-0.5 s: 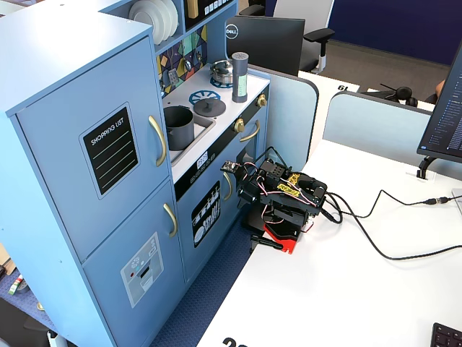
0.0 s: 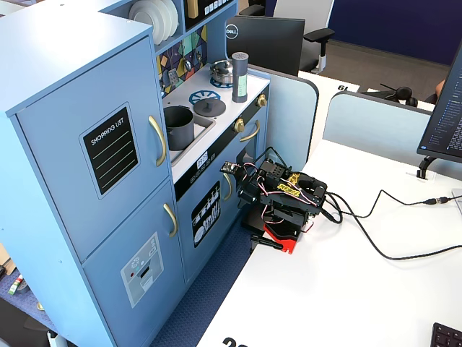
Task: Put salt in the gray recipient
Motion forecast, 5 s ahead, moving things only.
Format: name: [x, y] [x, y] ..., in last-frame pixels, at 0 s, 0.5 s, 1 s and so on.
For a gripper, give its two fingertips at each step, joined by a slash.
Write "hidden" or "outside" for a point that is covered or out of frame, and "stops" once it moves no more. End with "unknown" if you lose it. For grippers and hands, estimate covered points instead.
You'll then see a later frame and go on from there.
gray salt shaker: [240, 77] [240, 77] [240, 77] [240, 77] [240, 77] [240, 77] [238, 77] [229, 74] [206, 69] [193, 79] [179, 89]
black robot gripper: [238, 206]/[240, 208] [241, 158]/[244, 160] [245, 111]/[248, 112] [240, 83]/[251, 85] [229, 81]/[249, 79] [223, 77]/[244, 75] [221, 75]/[241, 73] [216, 70]/[233, 69] [195, 62]/[211, 64] [183, 78]/[195, 72] [170, 93]/[179, 80]

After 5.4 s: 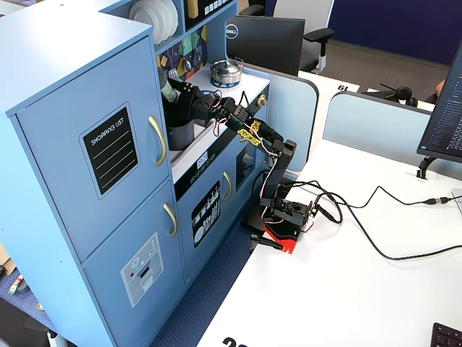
gray salt shaker: [170, 93] [169, 98] [171, 103] [168, 100] [167, 85] [197, 81] [227, 76] [239, 76] stops
black robot gripper: [162, 99]/[170, 82] [160, 103]/[167, 86] [162, 108]/[169, 91] [160, 106]/[166, 88] [159, 92]/[161, 70] [187, 84]/[195, 70] [215, 76]/[230, 71] [227, 74]/[243, 72] [227, 86]/[242, 85] [228, 114]/[239, 115] [229, 142]/[236, 144]

